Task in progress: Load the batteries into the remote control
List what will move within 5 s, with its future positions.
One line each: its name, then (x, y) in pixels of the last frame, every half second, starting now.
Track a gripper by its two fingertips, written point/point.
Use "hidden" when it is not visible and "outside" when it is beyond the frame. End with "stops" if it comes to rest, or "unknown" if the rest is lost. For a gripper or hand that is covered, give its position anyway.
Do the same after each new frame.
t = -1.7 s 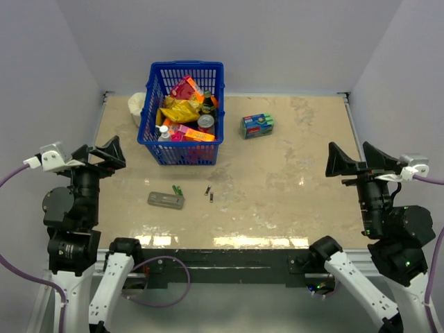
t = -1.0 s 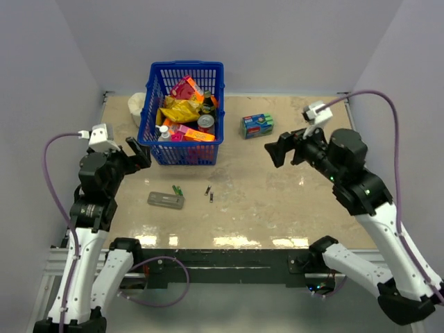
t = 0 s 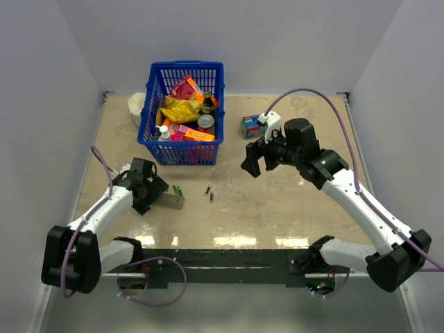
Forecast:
grey remote control: (166, 200) (167, 201) (169, 204) (171, 208) (172, 210) (172, 211) (175, 209) (182, 202) (197, 188) (204, 182) (210, 179)
small grey battery cover: (173, 201) (174, 203) (175, 207) (177, 213) (178, 215) (177, 216) (180, 214) (187, 207) (203, 193) hidden hidden
robot's left gripper: (149, 207)/(165, 191) (150, 206)/(161, 193) (152, 199)/(159, 191) (156, 206)/(163, 198) (155, 206)/(170, 194) (154, 209)/(168, 199) (159, 207)/(169, 200) (165, 199)/(174, 189) (185, 185)/(191, 173) (195, 180)/(200, 168) (189, 170)/(200, 157)
robot's right gripper: (242, 165)/(260, 151) (241, 167)/(259, 152) (241, 168)/(259, 152) (239, 179)/(255, 163) (239, 180)/(255, 164) (241, 180)/(257, 163) (242, 181)/(257, 163) (222, 197)/(235, 180) (202, 207)/(215, 192) (201, 196)/(209, 189) (208, 189)/(212, 186)

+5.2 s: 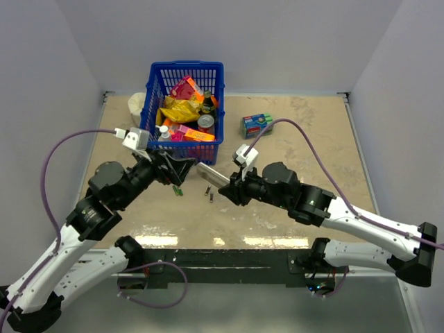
grey remote control: (214, 178) (213, 186) (211, 193) (212, 190) (212, 165) (210, 152) (208, 152) (209, 160) (212, 168) (209, 174) (207, 174)
robot's left gripper: (175, 151)/(195, 159) (203, 164)/(208, 193) (207, 176)/(207, 201) (208, 190)/(207, 197) (203, 171)/(206, 177) (207, 159)/(210, 164) (207, 160)/(210, 165) (206, 158)/(217, 178) (212, 166)/(216, 191) (218, 175)/(217, 197) (218, 174)/(218, 194)
robot's right gripper: (219, 189)/(223, 185) (223, 193)/(224, 186) (227, 198)/(227, 191) (226, 194)/(226, 187) (224, 160)/(247, 137) (214, 140)/(238, 139) (206, 137)/(223, 137) (207, 143)/(220, 140) (204, 160)/(213, 148) (200, 172)/(207, 158) (196, 175)/(202, 161)

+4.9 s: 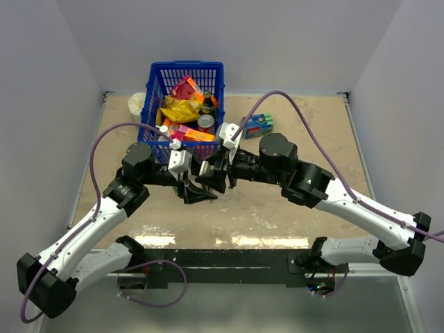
grey remote control: (206, 178) (211, 165) (210, 160) (207, 160) (205, 161) (202, 163) stops
robot's left gripper: (219, 176)/(217, 196) (205, 167)/(213, 185) (208, 160)/(217, 172) (210, 163)/(216, 170) (208, 168)/(213, 174) (204, 173)/(208, 177) stops
robot's right gripper: (196, 177)/(202, 162) (203, 155)/(214, 144) (204, 148)/(216, 140) (201, 149)/(214, 143) (201, 148)/(214, 143) (200, 150)/(218, 146) (213, 170)/(229, 147) (207, 179)/(212, 155) (204, 175)/(209, 152) (202, 172)/(208, 148) (202, 171)/(206, 151)

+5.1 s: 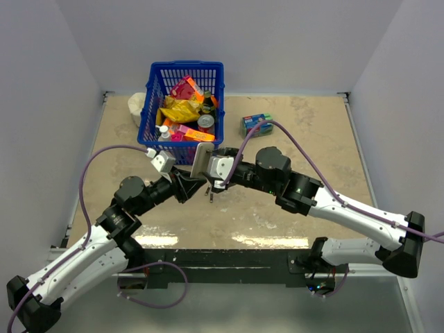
grey remote control: (201, 162) (201, 162) (201, 164) (201, 165) (202, 166) (203, 167) (204, 168) stops
small grey battery cover: (204, 154) (204, 154) (203, 156) (204, 157) (205, 158) (206, 160) (207, 160) (207, 160) (208, 161) (208, 161) (211, 165)
robot's left gripper: (202, 175)/(206, 179) (202, 176)/(205, 180) (201, 177)/(205, 181) (201, 181)/(205, 184) (201, 179)/(205, 182) (203, 181)/(207, 184) stops
robot's right gripper: (202, 172)/(206, 152) (202, 167)/(206, 153) (204, 161)/(205, 156) (206, 170)/(206, 169) (210, 183)/(213, 172) (214, 167)/(218, 155) (210, 164)/(212, 155) (210, 163)/(212, 155) (210, 161)/(211, 159) (211, 160)/(211, 160) (214, 163)/(214, 163)

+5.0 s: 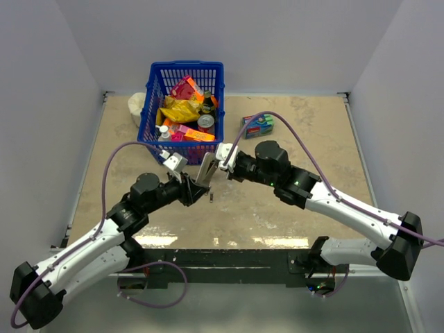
grey remote control: (206, 171) (214, 182) (217, 184) (218, 185) (217, 186) (216, 189) (219, 191) (223, 194) (228, 194) (229, 192) (217, 184)
small grey battery cover: (212, 166) (218, 175) (221, 178) (222, 179) (222, 180) (221, 184) (225, 191) (230, 198) (236, 205) (240, 209) (240, 210)
robot's left gripper: (204, 185)/(208, 188) (209, 195)/(213, 198) (211, 197)/(215, 200) (212, 198)/(215, 201) (212, 198)/(216, 201) (211, 201)/(214, 204) (210, 203)/(214, 205) (213, 206)/(217, 209) (219, 208)/(223, 211) (219, 205)/(223, 209) (212, 180)/(216, 183)
robot's right gripper: (215, 163)/(215, 163) (224, 173)/(224, 173) (228, 184)/(231, 180) (224, 186)/(231, 173) (221, 187)/(227, 174) (222, 186)/(224, 181) (227, 186)/(227, 186) (234, 196)/(234, 196) (245, 204)/(245, 204) (251, 208)/(252, 207) (239, 204)/(245, 202)

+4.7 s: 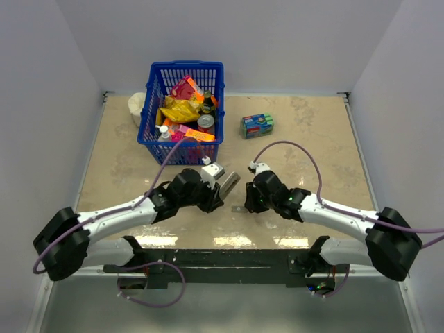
grey remote control: (228, 187) (209, 182) (191, 177) (186, 176) (193, 178) stops
robot's left gripper: (219, 199)/(223, 202) (202, 178)/(207, 180) (189, 187)/(192, 188) (192, 189)/(195, 191) (196, 191)/(199, 193) (198, 192)/(202, 195) (199, 191)/(202, 194) (199, 191)/(203, 193) (198, 189)/(206, 195) (201, 190)/(207, 195) (202, 191)/(206, 194)
robot's right gripper: (245, 205)/(250, 204) (235, 197)/(244, 194) (222, 190)/(235, 185) (213, 186)/(224, 184) (205, 170)/(221, 166) (184, 173)/(203, 168) (191, 172)/(211, 170) (187, 170)/(202, 168) (188, 172)/(201, 168) stops

